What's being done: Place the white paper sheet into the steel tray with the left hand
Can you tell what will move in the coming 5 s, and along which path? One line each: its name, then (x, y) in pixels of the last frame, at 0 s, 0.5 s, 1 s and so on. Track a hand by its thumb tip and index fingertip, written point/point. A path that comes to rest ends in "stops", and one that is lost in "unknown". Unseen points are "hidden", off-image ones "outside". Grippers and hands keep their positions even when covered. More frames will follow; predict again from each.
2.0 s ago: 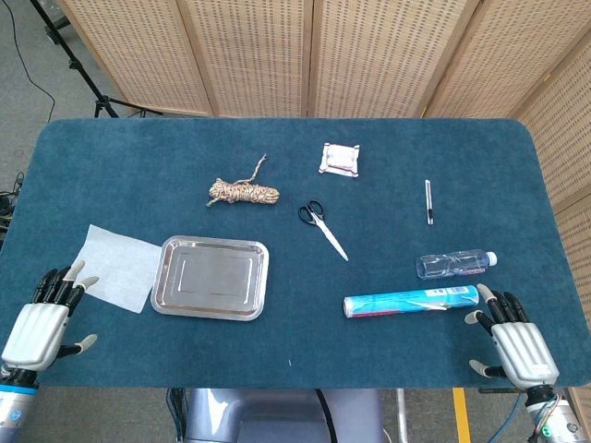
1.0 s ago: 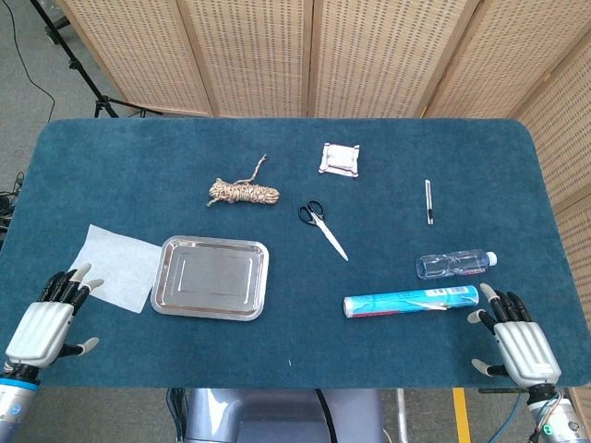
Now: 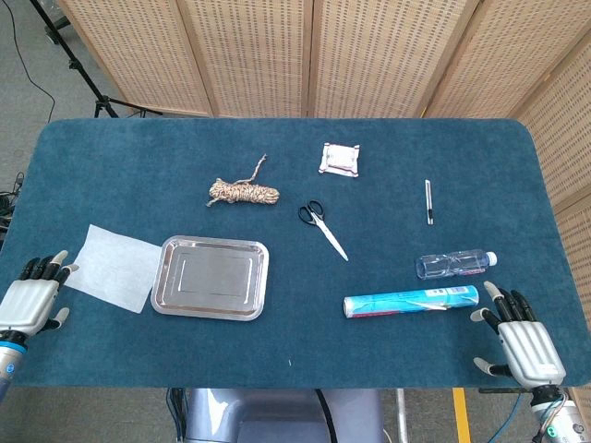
left robot hand: (67, 309)/(78, 268) (61, 305)/(71, 276) (57, 298)/(66, 277) (61, 293)/(71, 276) (69, 292)/(80, 272) (73, 291)/(84, 270) (75, 295)/(86, 270) (72, 296)/(82, 263) (70, 295)/(83, 263) (72, 295)/(83, 275) (70, 301)/(81, 282)

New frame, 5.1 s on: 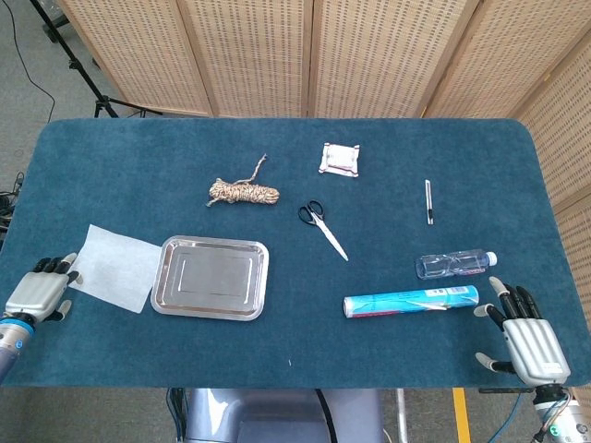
left robot hand: (69, 302)/(81, 282) (65, 297)/(78, 268) (67, 299)/(81, 261) (68, 301)/(81, 263) (67, 300)/(80, 265) (68, 298)/(80, 268) (67, 297)/(79, 268) (70, 295)/(82, 266) (72, 293)/(83, 268) (71, 290)/(80, 271) (70, 287)/(78, 272)

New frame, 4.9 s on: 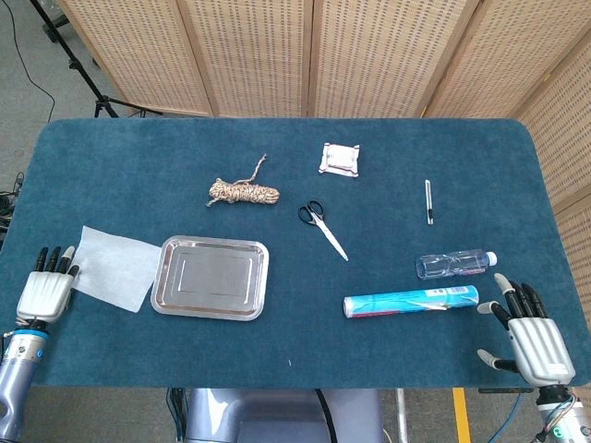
white paper sheet: (113, 268) (112, 269) (112, 271) (113, 259) (114, 253) (120, 250) (124, 241) (151, 230) (168, 235) (186, 243) (202, 254)
left robot hand: (70, 287)/(78, 272) (71, 286)/(78, 273) (72, 281)/(76, 274) (67, 271)/(71, 263) (66, 258)/(70, 249) (80, 242)/(83, 234) (98, 221)/(101, 214) (112, 208)/(113, 200) (132, 208)/(134, 200) (151, 217)/(154, 209) (167, 232)/(169, 224)

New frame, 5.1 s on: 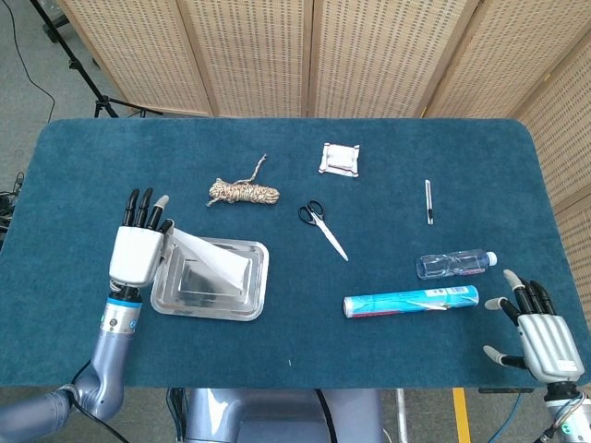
white paper sheet: (205, 257) (213, 266) (217, 271) (219, 274) (217, 276) (213, 277) stops
left robot hand: (170, 235)/(173, 227) (174, 254)/(177, 247) (176, 269)/(180, 261) (179, 275)/(182, 269) (177, 278)/(180, 272) (173, 280)/(176, 274) (172, 281)/(175, 275) (168, 281)/(172, 275) (170, 281)/(174, 275) (171, 297)/(176, 277) (173, 303)/(179, 278)

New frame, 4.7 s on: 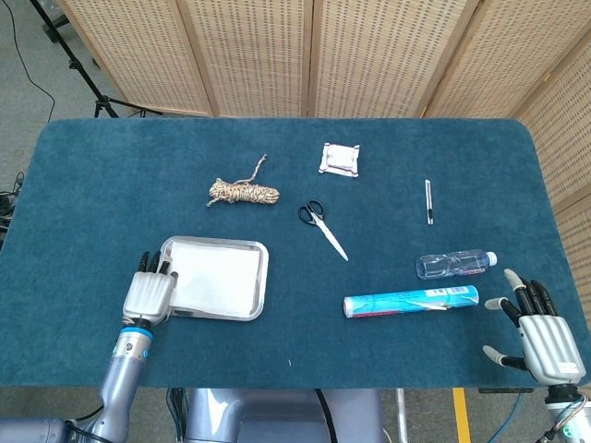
left robot hand: (170, 305)/(176, 278) (175, 302)/(180, 279) (188, 295)/(193, 269) (201, 294)/(208, 262) (217, 310)/(227, 267) (236, 316)/(247, 273) (241, 322)/(253, 280) stops

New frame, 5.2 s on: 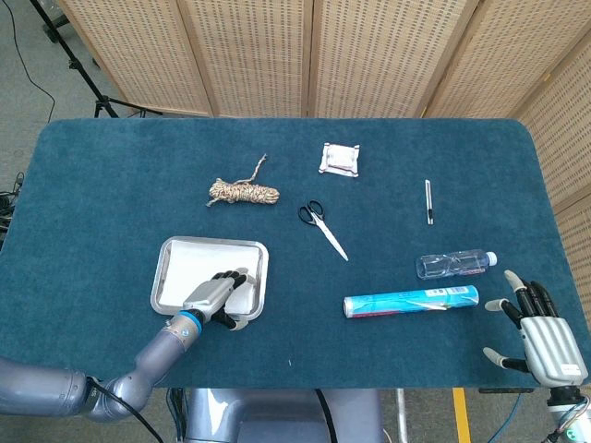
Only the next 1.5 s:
left robot hand: (247, 321)/(255, 282) (242, 312)/(251, 268) (214, 306)/(219, 255) (181, 313)/(183, 257)

